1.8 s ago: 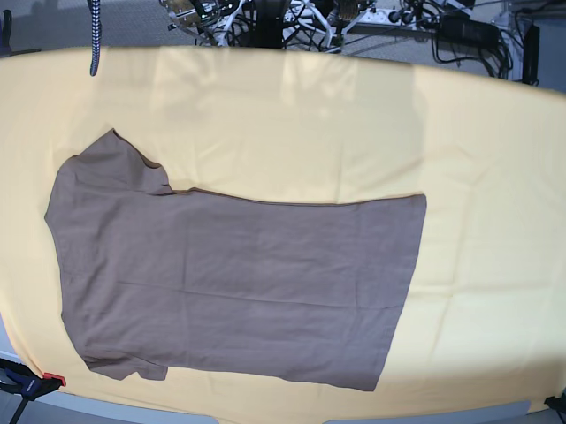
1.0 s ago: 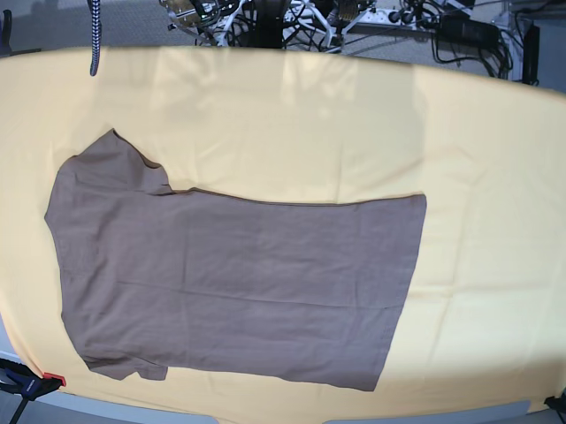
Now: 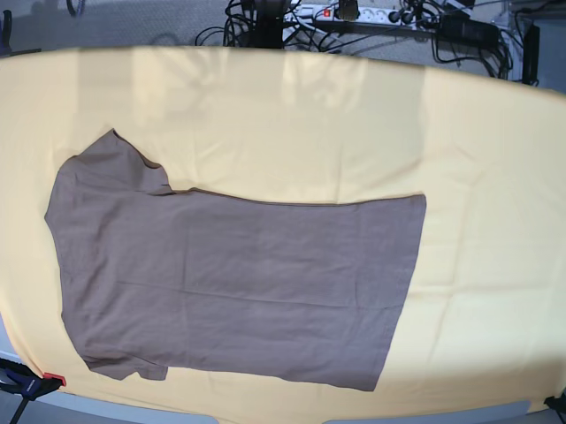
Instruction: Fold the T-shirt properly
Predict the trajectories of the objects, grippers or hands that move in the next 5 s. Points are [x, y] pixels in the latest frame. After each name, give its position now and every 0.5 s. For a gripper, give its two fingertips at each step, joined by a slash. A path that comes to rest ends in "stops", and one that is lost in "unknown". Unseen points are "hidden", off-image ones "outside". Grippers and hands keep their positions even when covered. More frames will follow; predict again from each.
grey-brown T-shirt: [225, 276] [225, 276] [225, 276] [225, 276] [225, 276] [225, 276] [225, 276] [224, 274] [225, 242] [230, 207] [233, 189]
robot's left gripper: outside outside [414, 10]/[414, 9] [439, 118]/[439, 117] [440, 167]/[436, 154] [423, 211]/[422, 181] [395, 218]/[395, 215] [396, 213]/[396, 209] [419, 178]/[419, 174] [430, 93]/[431, 90] [406, 96]/[407, 92]
robot's right gripper: outside outside [105, 6]/[104, 7] [91, 95]/[90, 96] [122, 138]/[120, 139] [134, 132]/[110, 154] [127, 129]/[104, 149] [115, 150]/[113, 152] [98, 107]/[96, 109] [97, 50]/[96, 52] [125, 104]/[123, 106]

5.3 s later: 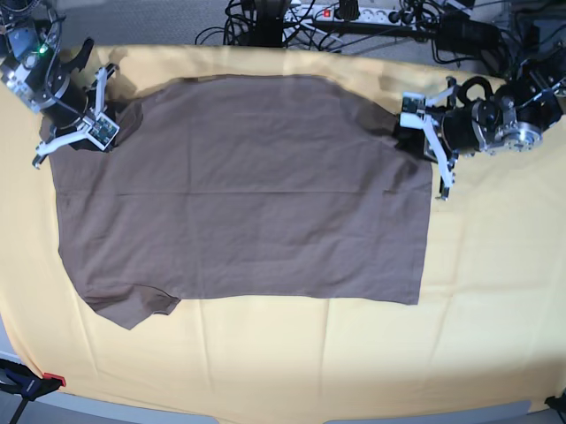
grey-brown T-shirt: [233, 193] [233, 211] [233, 213] [233, 216] [233, 216] [233, 216] [233, 216] [233, 216] [233, 216] [234, 214] [237, 199]
robot's left gripper: [399, 150]/[399, 147] [411, 186]/[411, 183] [416, 192]/[416, 189] [419, 212]/[417, 186] [436, 207]/[436, 177] [439, 207]/[438, 177] [438, 207]/[438, 177] [430, 170]/[434, 139] [409, 177]/[413, 143] [420, 173]/[420, 170] [429, 162]/[429, 159]
robot's right gripper: [112, 148]/[111, 150] [104, 171]/[103, 173] [92, 180]/[90, 182] [93, 181]/[78, 194] [106, 129]/[91, 155] [85, 127]/[71, 153] [64, 121]/[49, 145] [57, 131]/[55, 135] [59, 128]/[47, 145] [55, 138]/[53, 140] [56, 107]/[54, 111]

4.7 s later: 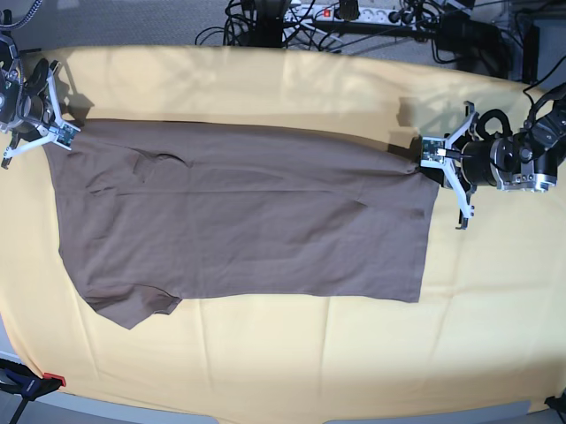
grey-brown T-shirt: [234, 214] [239, 190] [243, 166] stops
robot's left gripper: [419, 169]/[420, 166] [432, 152]/[433, 149] [437, 105]/[437, 103] [444, 132]/[447, 113] [474, 213]/[470, 192] [469, 257]/[453, 246] [419, 231]/[406, 222] [413, 243]/[412, 242] [399, 241]/[399, 241] stops
robot's right gripper: [53, 126]/[52, 129] [60, 96]/[59, 99] [58, 59]/[56, 62] [54, 55]/[46, 76] [19, 144]/[5, 164] [7, 160]/outside [14, 168]/outside [16, 217]/outside [64, 271]/[42, 271] [108, 281]/[91, 273] [126, 275]/[110, 268]

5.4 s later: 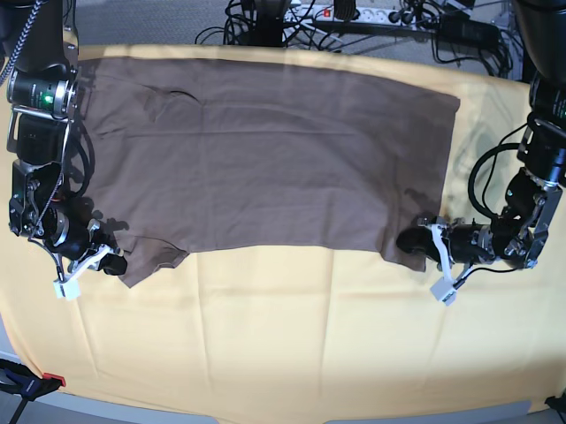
grey-brown T-shirt: [247, 163] [244, 181] [242, 198] [240, 198] [232, 176] [227, 167] stops
robot's left gripper: [400, 244]/[399, 244] [393, 262]/[392, 262] [397, 279]/[396, 278] [372, 259]/[372, 258] [386, 197]/[386, 196] [399, 172]/[399, 171] [404, 165]/[404, 163] [410, 177]/[400, 150] [414, 177]/[403, 150] [418, 177]/[408, 150] [418, 177]/[408, 150]
robot's right gripper: [127, 273]/[125, 273] [106, 305]/[104, 305] [109, 320]/[107, 320] [106, 300]/[104, 301] [92, 267]/[90, 267] [89, 254]/[87, 255] [91, 239]/[89, 240] [96, 235]/[83, 240] [97, 236]/[95, 237] [101, 231]/[100, 232] [91, 216]/[90, 217]

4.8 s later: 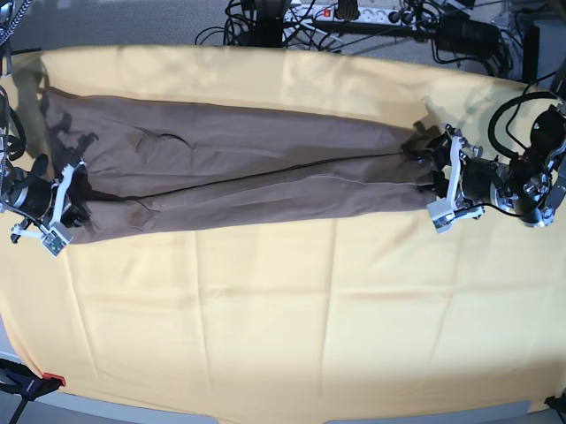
grey-brown T-shirt: [227, 165] [227, 165] [227, 165] [227, 165] [227, 165] [227, 165] [227, 165] [227, 166] [226, 166] [221, 166] [203, 166]
robot's left gripper: [418, 177]/[408, 150] [420, 177]/[409, 150] [440, 179]/[429, 153] [456, 167]/[446, 140] [458, 167]/[458, 166] [526, 253]/[526, 253] [502, 188]/[499, 187] [453, 169]/[443, 168] [408, 160]/[399, 156] [373, 160]/[371, 159] [340, 175]/[338, 173]
robot's right gripper: [93, 228]/[91, 229] [94, 206]/[93, 208] [91, 200]/[89, 202] [108, 191]/[92, 211] [89, 215]/[88, 216] [87, 191]/[86, 191] [89, 184]/[88, 184] [94, 188]/[93, 188] stops

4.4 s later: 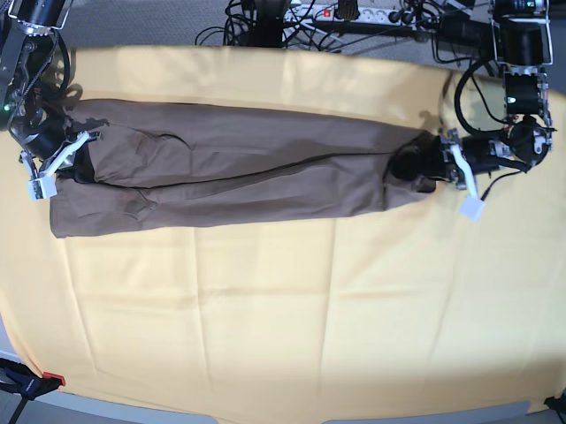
grey-brown T-shirt: [225, 166] [206, 166] [188, 166] [179, 166] stops
robot's left gripper: [381, 159]/[380, 159] [353, 174]/[352, 172] [268, 198]/[267, 196] [219, 190]/[209, 171] [214, 206]/[214, 205] [295, 213]/[295, 213] [352, 194]/[352, 193] [361, 185]/[361, 185] stops
robot's right gripper: [94, 187]/[93, 187] [95, 184]/[94, 185] [95, 183]/[94, 183] [96, 184]/[95, 184] [97, 184]/[96, 184] [89, 232]/[60, 239] [45, 197]/[26, 186] [81, 180]/[68, 173] [104, 162]/[97, 161] [103, 174]/[94, 172] [100, 181]/[95, 179]

